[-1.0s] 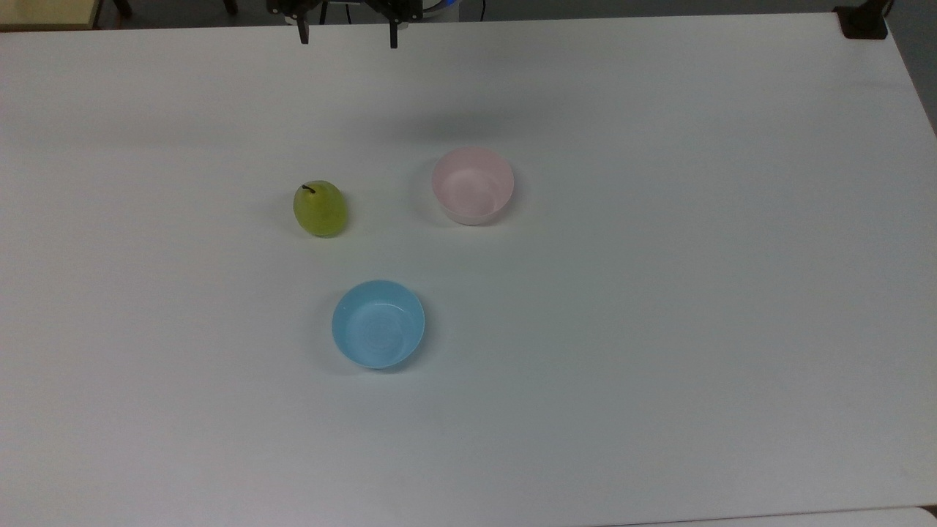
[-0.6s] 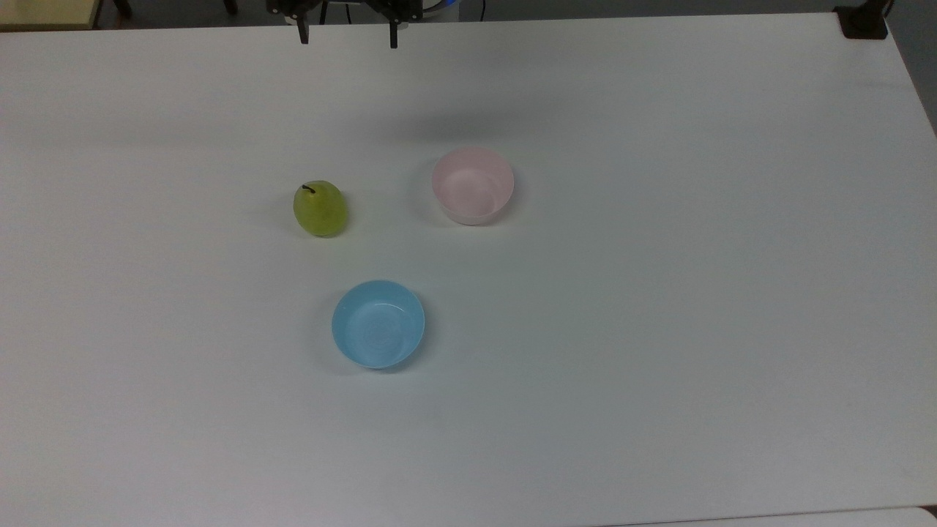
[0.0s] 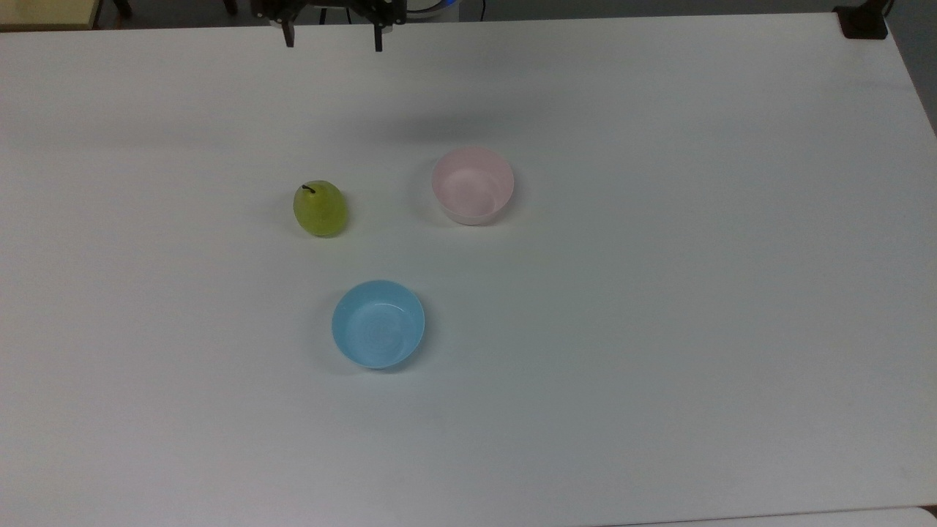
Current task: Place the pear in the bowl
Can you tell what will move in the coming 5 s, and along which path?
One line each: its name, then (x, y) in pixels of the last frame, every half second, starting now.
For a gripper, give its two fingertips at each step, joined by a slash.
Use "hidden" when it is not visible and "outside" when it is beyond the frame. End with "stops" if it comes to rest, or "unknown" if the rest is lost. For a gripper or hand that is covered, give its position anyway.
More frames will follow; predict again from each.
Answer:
green pear: (321, 209) (321, 209) (321, 209) (321, 209) (317, 211) (315, 212) (300, 179) (326, 132) (417, 119) (476, 143) (480, 178)
gripper: (297, 43)/(375, 47) (258, 86)/(334, 85) (273, 158)/(341, 152) (282, 197)/(345, 188) (292, 204)/(340, 197) (296, 204)/(337, 198) (281, 183)/(325, 178) (286, 123)/(335, 117) (408, 107)/(456, 101) (458, 138)/(501, 131) (462, 175)/(502, 168)

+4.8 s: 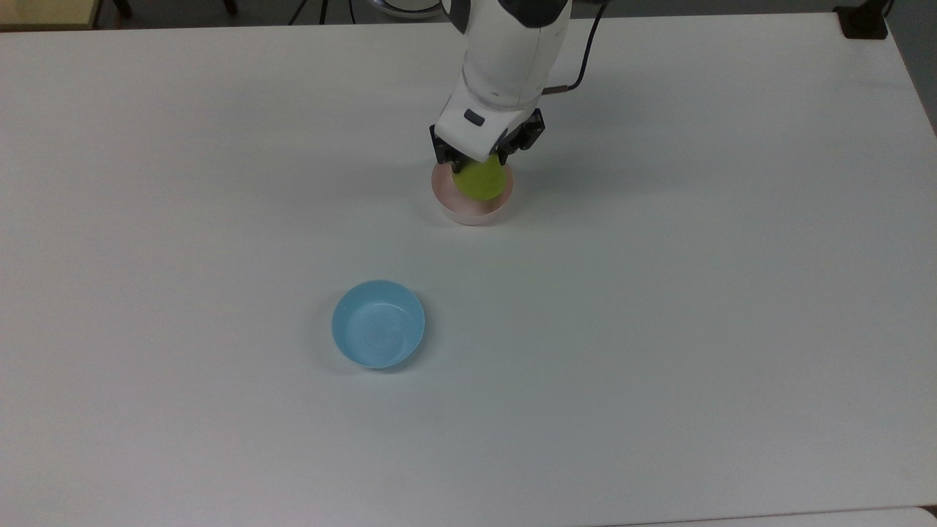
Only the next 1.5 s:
gripper: (461, 165)/(502, 159) (462, 180)/(501, 174) (455, 182)/(502, 174) (427, 150)/(494, 143)

